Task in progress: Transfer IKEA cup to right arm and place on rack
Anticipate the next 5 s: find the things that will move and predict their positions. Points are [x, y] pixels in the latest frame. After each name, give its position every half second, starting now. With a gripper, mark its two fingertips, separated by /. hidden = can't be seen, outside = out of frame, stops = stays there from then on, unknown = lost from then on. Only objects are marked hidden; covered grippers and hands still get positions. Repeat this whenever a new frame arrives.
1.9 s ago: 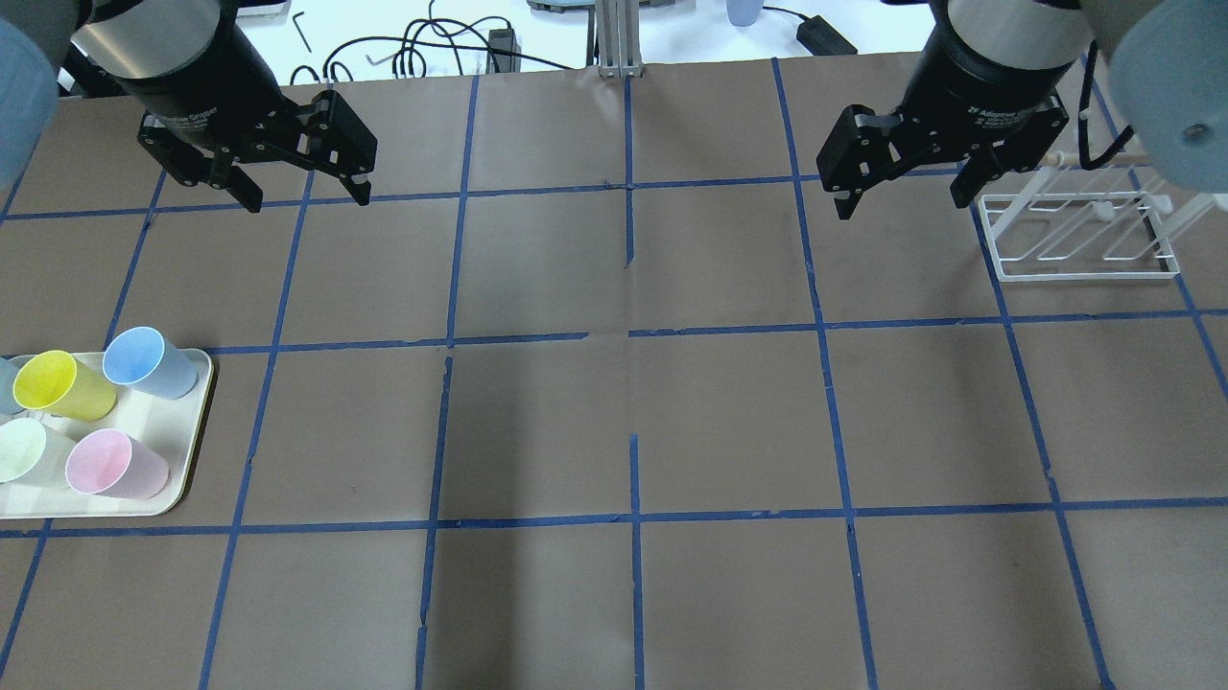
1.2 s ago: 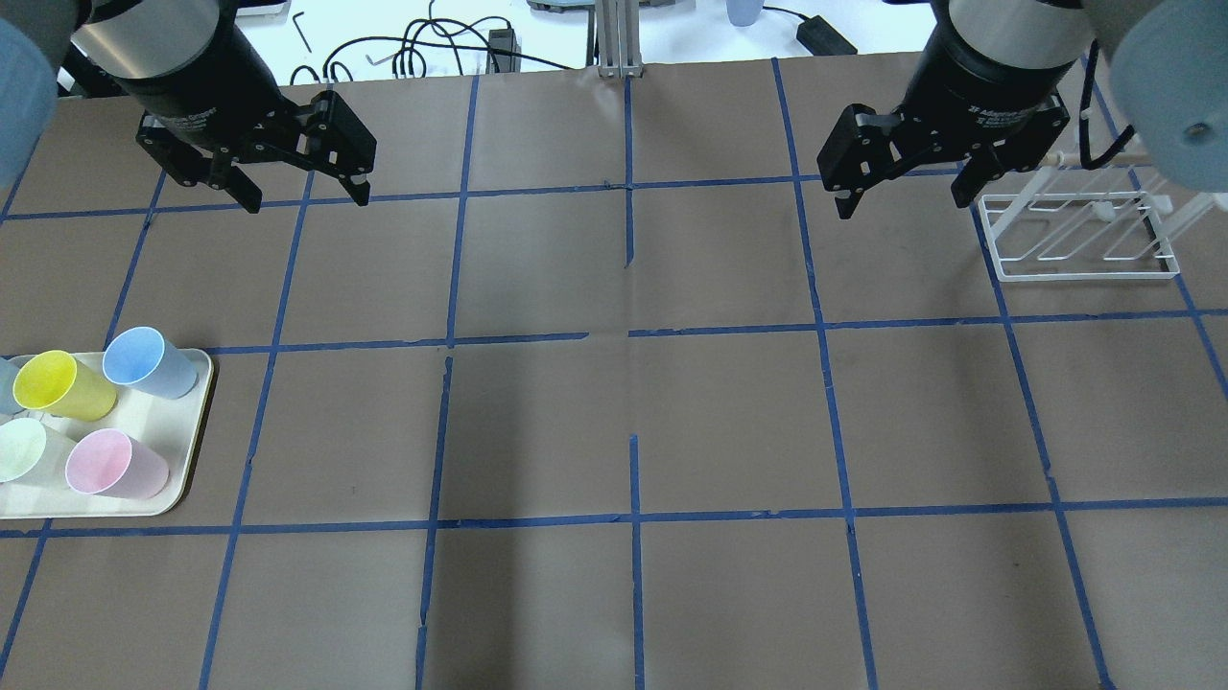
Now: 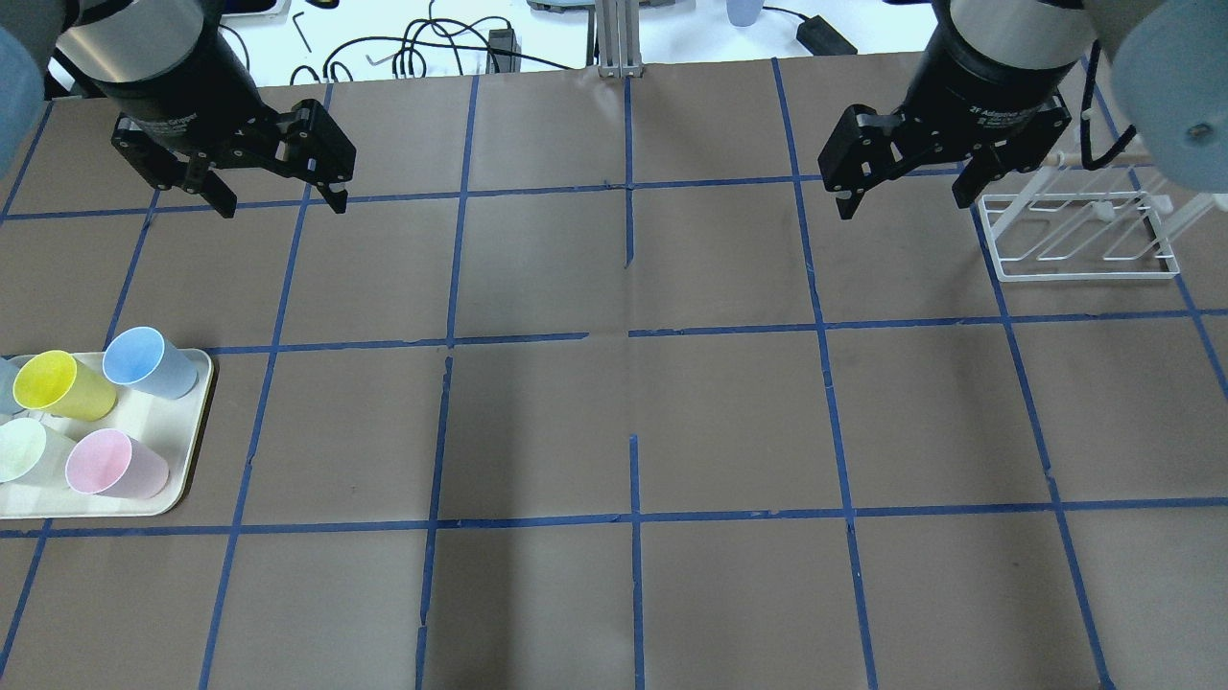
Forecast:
light blue cup: [150, 362] [150, 362] [150, 362] [150, 362] [150, 362] [150, 362] [150, 362] [150, 362] [150, 362] [161, 342] [175, 319]
robot's left gripper: [241, 209]/[342, 204] [198, 209]/[295, 211] [93, 250]/[170, 259] [41, 275]/[101, 291] [57, 308]/[106, 325] [79, 323]/[125, 340] [93, 332]/[140, 349] [104, 336]/[141, 350] [117, 337]/[144, 347] [133, 343]/[138, 345] [118, 330]/[119, 331]

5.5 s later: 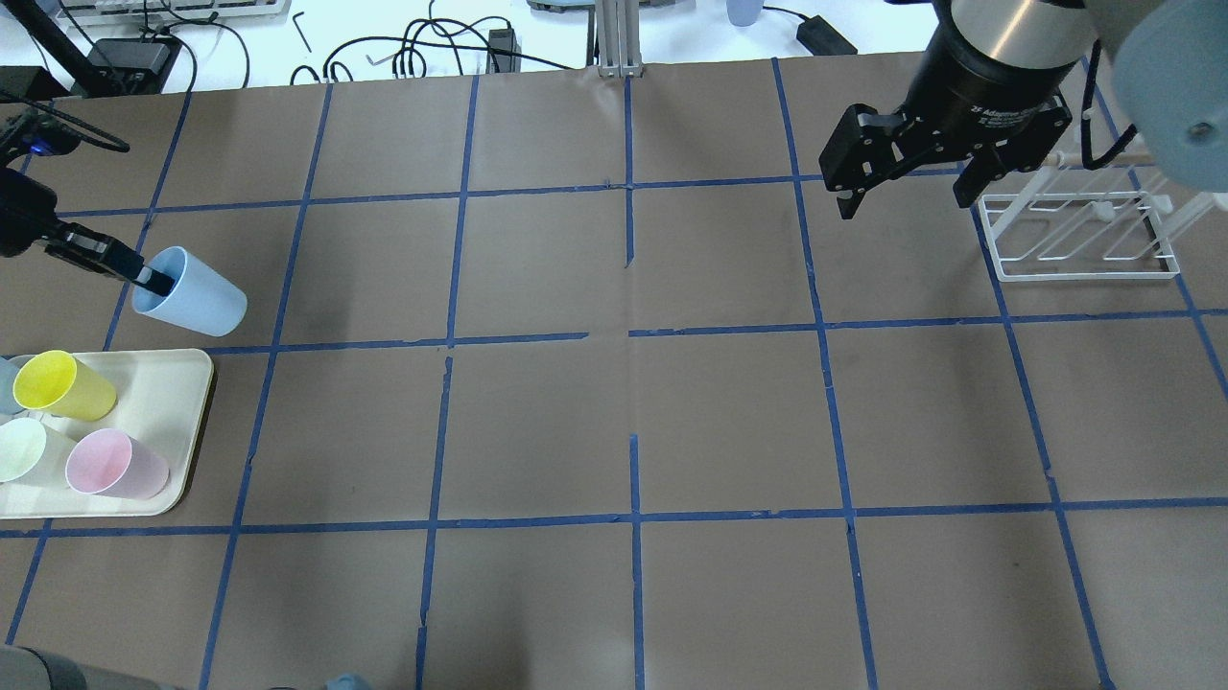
light blue cup: [190, 293] [354, 230] [517, 167] [649, 135] [716, 139] [751, 144] [764, 151] stops
robot's left gripper: [171, 287]/[172, 287] [334, 233]/[334, 233] [501, 186]/[501, 185] [649, 156]/[648, 154] [708, 164]/[707, 163] [740, 168]/[739, 167] [749, 175]/[749, 173] stops
robot's right gripper: [847, 207]/[954, 199] [848, 207]/[954, 199] [867, 194]/[972, 195] [923, 167]/[1022, 196] [966, 132]/[1041, 201] [958, 82]/[998, 192] [936, 53]/[959, 185] [917, 77]/[942, 214] [886, 88]/[915, 220] [857, 72]/[884, 199] [799, 85]/[832, 211]

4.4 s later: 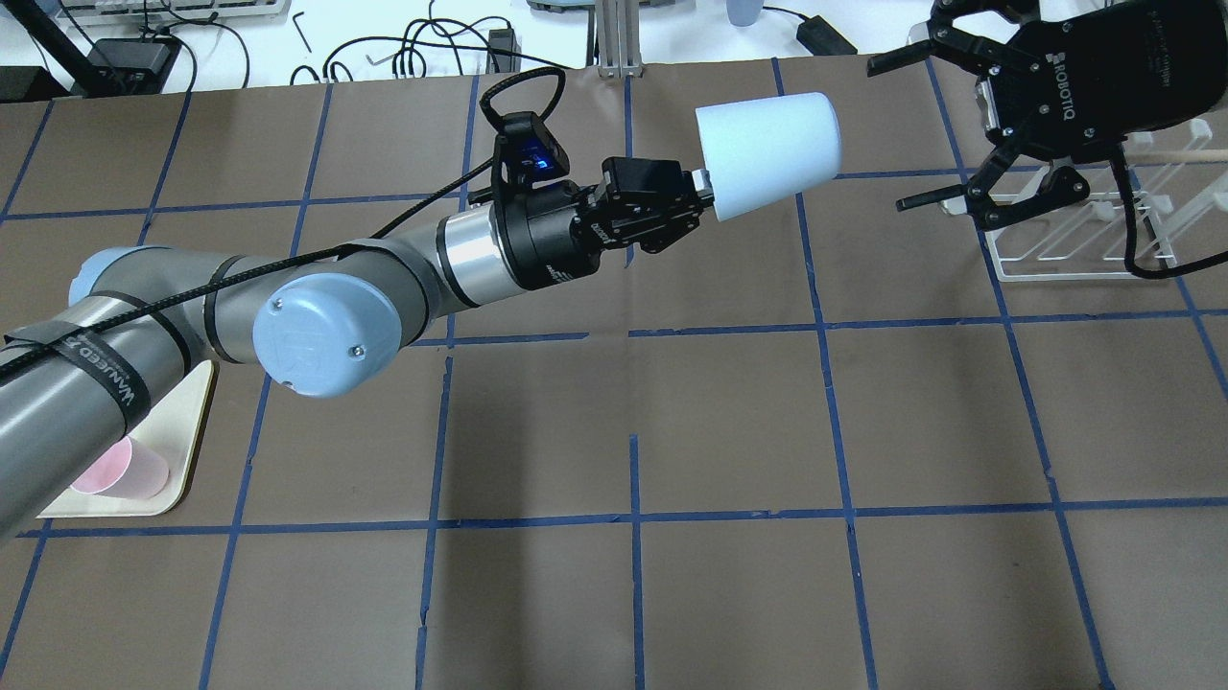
light blue cup: [767, 153] [767, 153] [768, 153] [769, 153] [767, 151] [775, 139] [838, 129] [913, 143] [987, 161] [1060, 178] [1109, 170]
robot's left gripper: [752, 177]/[752, 176] [752, 177]/[752, 176] [754, 178]/[753, 177] [754, 178]/[754, 177] [754, 179]/[754, 177] [753, 191]/[749, 168] [738, 189]/[727, 144] [685, 199]/[676, 150] [624, 232]/[631, 188] [538, 285]/[572, 259] [410, 294]/[474, 289]
robot's right gripper: [866, 75]/[893, 202] [809, 82]/[841, 208] [781, 88]/[816, 212] [780, 79]/[815, 202] [775, 98]/[800, 186] [780, 89]/[805, 177] [836, 75]/[869, 159] [933, 128]/[987, 184] [985, 148]/[1050, 183] [1038, 151]/[1107, 160] [1086, 146]/[1151, 139]

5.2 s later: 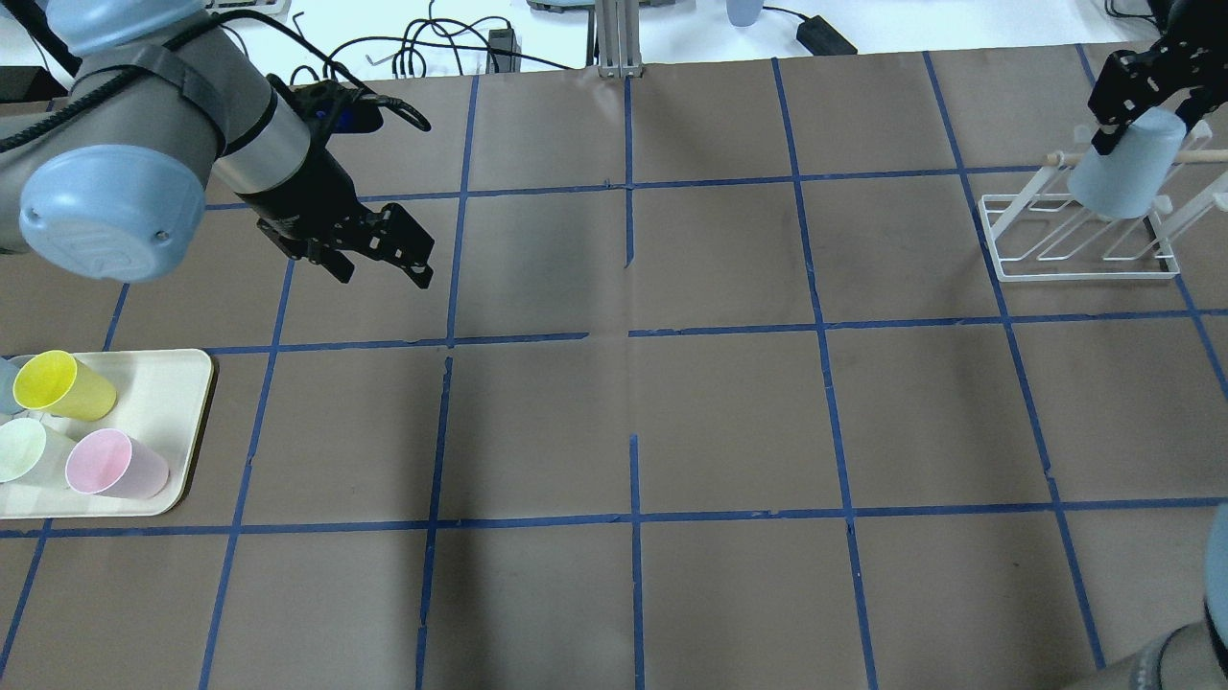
light blue cup: [1126, 165] [1128, 178] [1122, 189] [1112, 195] [1099, 208] [1080, 228] stops
robot's left gripper: [357, 273]/[428, 278] [291, 219]/[374, 231] [269, 208]/[359, 220] [259, 207]/[350, 218] [257, 207]/[349, 217] [246, 199]/[339, 209] [239, 197]/[332, 208] stops
robot's right gripper: [1102, 146]/[1165, 137] [1106, 160]/[1165, 150] [1103, 169]/[1159, 159] [1091, 180]/[1145, 171] [1083, 187]/[1139, 177] [1096, 178]/[1177, 164] [1139, 198]/outside [1182, 238]/outside [1153, 269]/outside [1028, 238]/[1143, 236] [875, 177]/[984, 169]

